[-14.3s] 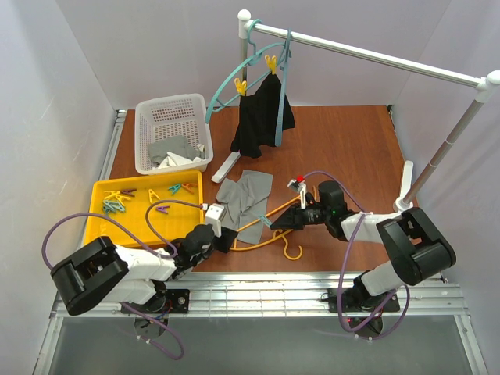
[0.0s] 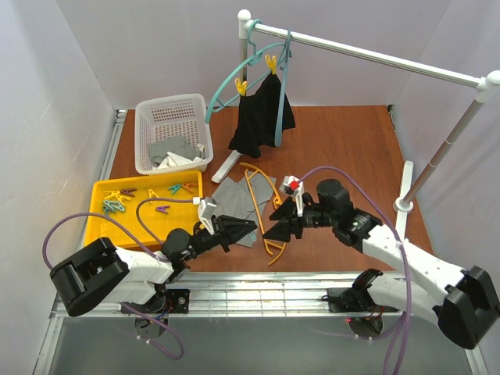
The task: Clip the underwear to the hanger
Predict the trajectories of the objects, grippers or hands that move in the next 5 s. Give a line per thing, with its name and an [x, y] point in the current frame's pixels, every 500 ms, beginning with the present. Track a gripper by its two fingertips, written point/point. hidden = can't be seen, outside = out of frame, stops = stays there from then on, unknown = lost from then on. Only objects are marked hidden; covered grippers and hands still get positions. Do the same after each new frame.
left gripper: [256, 223]/[256, 227] [252, 198]/[252, 202] [258, 194]/[257, 197] [262, 192]/[262, 195] [262, 191]/[262, 195] [262, 194]/[262, 197] [262, 197]/[262, 200] [265, 198]/[264, 202] [261, 199]/[261, 202] stops
right gripper: [262, 236]/[269, 217] [266, 216]/[284, 196] [261, 206]/[272, 184] [256, 212]/[261, 191] [256, 209]/[260, 199] [259, 208]/[264, 202] [260, 212]/[264, 202] [259, 211]/[261, 195] [256, 208]/[258, 194] [256, 210]/[258, 194] [256, 214]/[257, 199]

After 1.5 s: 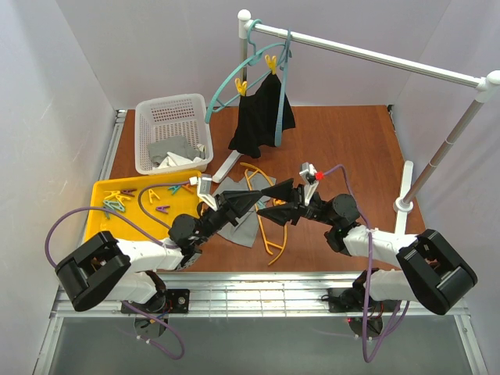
left gripper: [262, 192]/[262, 195] [262, 191]/[262, 195] [262, 194]/[262, 197] [262, 197]/[262, 200] [265, 198]/[264, 202] [261, 199]/[261, 202] [259, 201]/[259, 204] [261, 202]/[261, 205] [261, 203]/[260, 207] [260, 212]/[257, 218] [259, 220]/[253, 229]
right gripper: [256, 212]/[261, 191] [256, 209]/[260, 199] [259, 208]/[264, 202] [260, 212]/[264, 202] [259, 211]/[261, 195] [256, 208]/[258, 194] [256, 210]/[258, 194] [256, 214]/[257, 199] [257, 214]/[260, 206] [261, 219]/[264, 212] [265, 224]/[267, 218]

